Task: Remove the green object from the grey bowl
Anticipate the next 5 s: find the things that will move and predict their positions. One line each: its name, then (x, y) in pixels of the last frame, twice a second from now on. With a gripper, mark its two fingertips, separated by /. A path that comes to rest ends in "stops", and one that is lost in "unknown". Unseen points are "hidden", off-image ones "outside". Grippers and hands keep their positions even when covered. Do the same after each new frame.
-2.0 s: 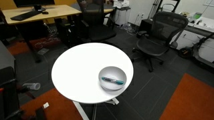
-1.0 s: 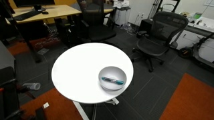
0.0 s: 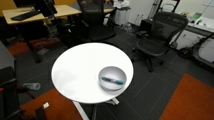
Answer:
gripper: (57, 23)/(56, 13) (75, 29)/(75, 19) (88, 37)/(88, 27) (97, 47)/(98, 36) (103, 58)/(105, 46) (108, 66)/(110, 53) (108, 70)/(111, 58) (108, 71)/(111, 59) (107, 77)/(110, 65) (110, 81)/(112, 69) (112, 84)/(113, 72)

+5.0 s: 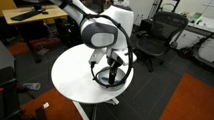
green marker: (112, 81) (112, 81) (112, 81) (112, 81) (112, 81) (112, 81) (113, 79) (113, 75) (112, 71) (107, 66) (100, 63)
gripper: (112, 84)/(113, 72) (113, 85)/(115, 73) (113, 86)/(115, 75) (113, 87)/(115, 76) (114, 87)/(115, 79) (114, 84)/(114, 82) (114, 84)/(115, 82) (116, 79)/(116, 77) (115, 74)/(115, 71) (110, 68)/(110, 66) (102, 65)/(102, 63)

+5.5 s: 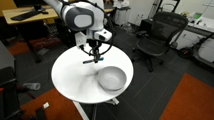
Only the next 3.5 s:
green marker: (93, 61) (92, 63) (91, 64) (90, 66) (90, 67) (91, 69) (90, 67) (91, 69)
gripper: (96, 62)/(96, 61) (94, 63)/(93, 62) (94, 66)/(93, 64) (94, 69)/(93, 66) (95, 69)/(92, 62) (97, 61)/(93, 54) (96, 51)/(91, 44) (92, 46)/(87, 39)

